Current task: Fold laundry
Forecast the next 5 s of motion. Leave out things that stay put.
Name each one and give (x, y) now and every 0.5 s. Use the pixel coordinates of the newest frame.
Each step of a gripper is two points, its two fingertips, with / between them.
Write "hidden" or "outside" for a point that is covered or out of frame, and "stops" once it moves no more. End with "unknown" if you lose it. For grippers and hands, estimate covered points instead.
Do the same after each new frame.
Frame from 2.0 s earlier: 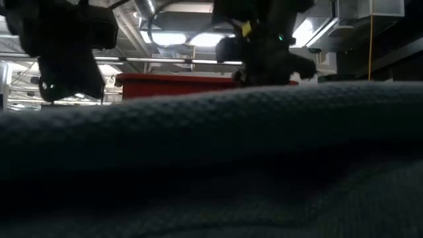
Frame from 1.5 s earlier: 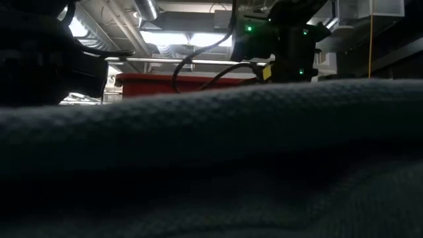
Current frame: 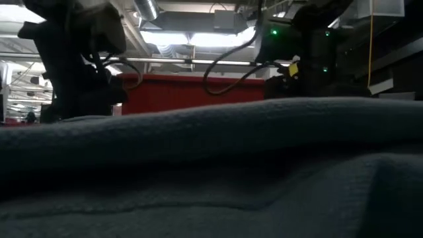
robot's left gripper: (95, 151)/(100, 151) (86, 139)/(90, 141) (85, 117)/(89, 115) (55, 143)/(59, 143) (55, 143)/(58, 142) (65, 124)/(70, 124) (55, 152)/(60, 153) (59, 122)/(64, 123) (58, 119)/(63, 118) (60, 119)/(66, 119) (64, 120)/(77, 120)
robot's right gripper: (316, 157)/(308, 156) (258, 138)/(254, 137) (243, 123)/(240, 121) (250, 129)/(248, 128) (276, 154)/(272, 152) (269, 148)/(266, 147) (271, 153)/(268, 152) (267, 145)/(264, 144) (266, 121)/(262, 121) (270, 103)/(267, 102) (272, 103)/(268, 102)

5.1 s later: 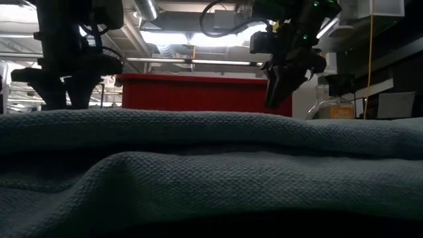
light blue denim garment: (211, 171) (211, 171) (211, 169) (211, 167) (217, 161) (213, 156) (215, 155) (218, 155) (219, 156) stops
robot's left gripper: (65, 123)/(82, 122) (57, 138)/(78, 138) (54, 155)/(77, 156) (69, 158)/(76, 158) (35, 130)/(36, 130) (89, 77)/(89, 77) (188, 41)/(188, 41) (267, 65)/(267, 64) (325, 82)/(326, 81) (341, 115)/(342, 114) (332, 115)/(342, 106)
robot's right gripper: (273, 104)/(269, 103) (278, 105)/(274, 105) (278, 105)/(274, 104) (278, 105)/(273, 104) (278, 105)/(274, 104) (287, 64)/(282, 65) (307, 28)/(304, 30) (317, 22)/(314, 24) (319, 27)/(316, 29) stops

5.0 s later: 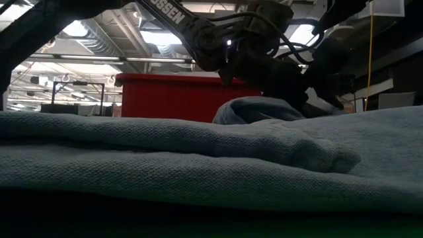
robot's left gripper: (332, 115)/(342, 106) (321, 90)/(332, 80) (273, 104)/(280, 98) (262, 112)/(268, 108) (253, 125)/(259, 122) (254, 130)/(260, 127) (258, 128)/(264, 125) stops
robot's right gripper: (319, 28)/(316, 30) (329, 37)/(325, 41) (317, 61)/(312, 67) (348, 118)/(340, 123) (391, 118)/(380, 126) outside/(418, 99) (382, 104)/(380, 108) (380, 117)/(380, 122) (382, 118)/(385, 123) (378, 139)/(386, 142) (380, 155)/(389, 159)

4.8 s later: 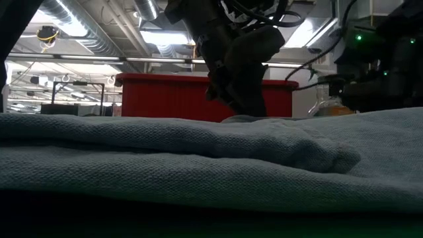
robot's left gripper: (260, 126)/(265, 125) (260, 126)/(266, 124) (259, 125)/(265, 124) (269, 119)/(275, 117) (274, 115)/(281, 114) (263, 98)/(269, 96) (253, 112)/(258, 109) (247, 155)/(252, 156) (243, 96)/(248, 93) (232, 112)/(238, 110) (215, 146)/(220, 146)
robot's right gripper: (380, 148)/(389, 151) (373, 154)/(378, 157) (356, 138)/(357, 139) (320, 103)/(320, 103) (337, 116)/(338, 116) (346, 108)/(349, 108) (342, 94)/(342, 99) (383, 155)/(382, 157) (352, 93)/(349, 97) (319, 101)/(320, 101) (326, 151)/(328, 148)

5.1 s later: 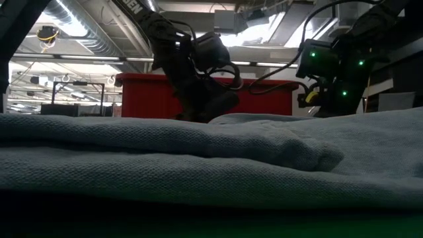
light blue denim garment: (217, 160) (216, 160) (216, 160) (216, 160) (216, 160) (216, 160) (216, 160) (216, 161) (216, 148) (215, 126) (262, 115)
robot's left gripper: (214, 147)/(220, 147) (209, 118)/(214, 116) (118, 51)/(125, 42) outside outside outside outside outside outside outside outside
robot's right gripper: (326, 153)/(328, 150) (313, 124)/(315, 122) (311, 116)/(311, 115) (310, 116)/(310, 116) (311, 116)/(310, 117) (311, 116)/(311, 117) (311, 116)/(311, 117) (311, 116)/(311, 117) (314, 103)/(313, 104) (323, 66)/(321, 71) (337, 61)/(333, 67)

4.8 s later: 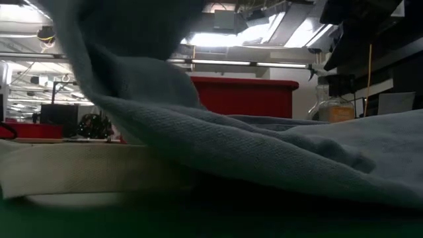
light blue denim garment: (231, 116) (307, 112) (319, 125) (324, 130) (324, 132) (325, 132) (325, 132) (325, 132) (325, 132) (329, 133) (305, 136)
cream woven fabric strap: (101, 167) (101, 167) (101, 167) (101, 167) (101, 167) (101, 167) (101, 167) (101, 167) (101, 167) (101, 167) (86, 161)
robot's left gripper: outside (363, 14)/(364, 12) (414, 4)/(415, 1) (400, 55)/(402, 53) outside (419, 76)/(422, 72) (411, 80)/outside (363, 43)/(378, 31) (266, 74)/(272, 70) (229, 122)/(231, 122) (212, 162)/(213, 162)
robot's right gripper: (333, 59)/(329, 65) (342, 64)/(338, 70) (341, 64)/(337, 69) (342, 64)/(337, 69) (341, 64)/(337, 69) (341, 64)/(337, 69) (341, 64)/(337, 69) (352, 29)/(344, 41) (377, 30)/(362, 45) (419, 137)/(407, 143) (412, 151)/(402, 156)

